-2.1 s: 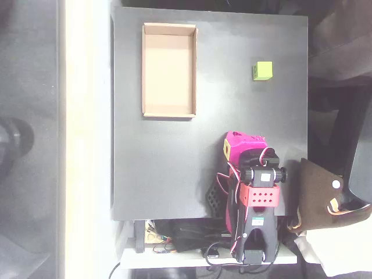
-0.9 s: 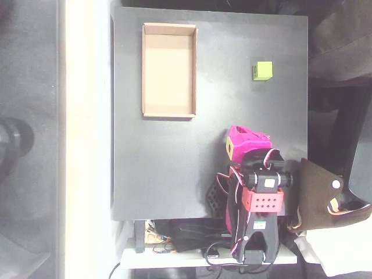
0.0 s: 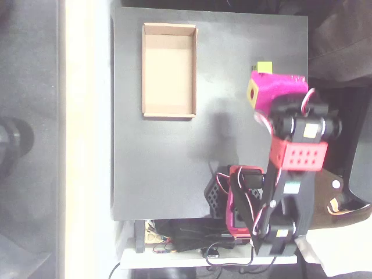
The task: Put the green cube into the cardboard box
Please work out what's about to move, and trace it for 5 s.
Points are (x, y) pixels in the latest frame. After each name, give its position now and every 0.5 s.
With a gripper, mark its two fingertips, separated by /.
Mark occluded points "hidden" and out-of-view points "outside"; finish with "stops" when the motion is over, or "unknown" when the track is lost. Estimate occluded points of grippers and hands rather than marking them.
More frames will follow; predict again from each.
green cube: (263, 71) (263, 71) (263, 71) (263, 71) (263, 71) (263, 71) (260, 71) (260, 71) (256, 71) (257, 71) (262, 63)
gripper: (257, 72)/(257, 72) (264, 52)/(264, 52) (272, 62)/(272, 62) (268, 65)/(291, 73) (261, 58)/(286, 65) (255, 61)/(279, 67) (243, 69)/(267, 74) (243, 70)/(266, 75) (246, 71)/(259, 74) (249, 71)/(259, 74) (255, 61)/(266, 63)

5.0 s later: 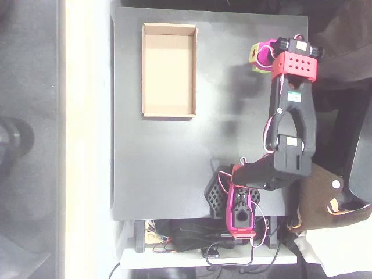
green cube: (262, 63) (277, 42) (245, 37) (201, 36) (163, 62) hidden hidden hidden hidden hidden hidden
gripper: (255, 61)/(266, 63) (270, 37)/(283, 40) (246, 24)/(261, 25) (188, 37)/(202, 32) (151, 65)/(163, 58) (149, 81)/(159, 74) (155, 84)/(165, 77) (164, 85)/(174, 79) (164, 85)/(174, 79) (164, 85)/(181, 75) (164, 84)/(183, 74)

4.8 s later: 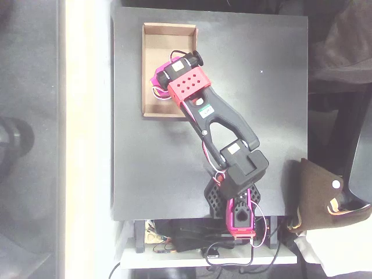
gripper: (164, 85)/(183, 74) (159, 73)/(180, 62) (178, 45)/(203, 35) (242, 22)/(272, 21) (263, 38)/(278, 40) (252, 82)/(252, 82) (243, 108)/(243, 108) (238, 115)/(238, 115) (234, 124)/(234, 124) (233, 133)/(233, 133) (233, 133)/(233, 133)

